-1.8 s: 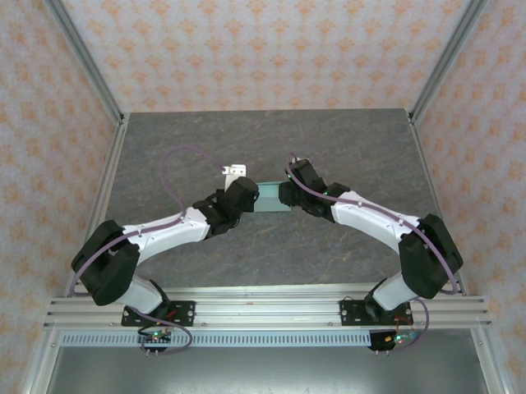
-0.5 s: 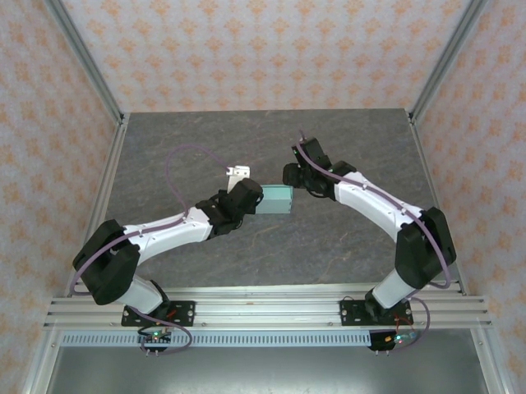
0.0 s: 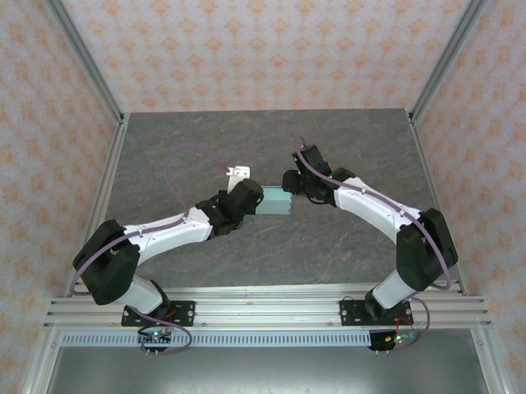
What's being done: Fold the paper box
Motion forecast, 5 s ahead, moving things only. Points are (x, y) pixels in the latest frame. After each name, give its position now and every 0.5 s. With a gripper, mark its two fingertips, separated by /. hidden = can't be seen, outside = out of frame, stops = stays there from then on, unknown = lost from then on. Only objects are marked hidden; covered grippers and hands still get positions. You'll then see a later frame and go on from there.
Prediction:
robot's left gripper: (242, 190)/(242, 190) (241, 192)/(242, 192) (235, 198)/(242, 199) (226, 195)/(246, 197) (225, 186)/(244, 185) (229, 192)/(246, 190) (235, 197)/(246, 195) (238, 199)/(245, 197) (231, 202)/(245, 198) (237, 203)/(245, 201) (242, 199)/(245, 197)
robot's right gripper: (288, 182)/(299, 183) (287, 186)/(297, 188) (287, 186)/(295, 187) (286, 186)/(295, 187) (286, 186)/(295, 187) (287, 187)/(295, 188) stops

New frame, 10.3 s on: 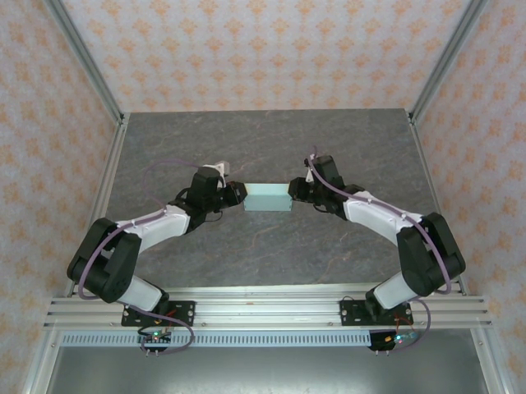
light blue paper box: (267, 197) (267, 199) (266, 201) (267, 204) (267, 207) (267, 208) (267, 201) (267, 195) (267, 190) stops
robot's left gripper: (241, 191)/(244, 190) (239, 192)/(246, 190) (241, 196)/(247, 193) (243, 208)/(250, 206) (242, 221)/(250, 219) (233, 212)/(247, 209) (243, 201)/(256, 198) (238, 182)/(254, 178) (184, 177)/(212, 173) (139, 193)/(171, 183) (146, 197)/(176, 190)
robot's right gripper: (293, 190)/(295, 190) (290, 189)/(295, 191) (287, 194)/(292, 195) (290, 201)/(295, 202) (291, 214)/(296, 214) (291, 205)/(301, 206) (283, 195)/(292, 198) (289, 171)/(300, 174) (331, 149)/(358, 152) (363, 177)/(394, 185) (359, 181)/(388, 188)

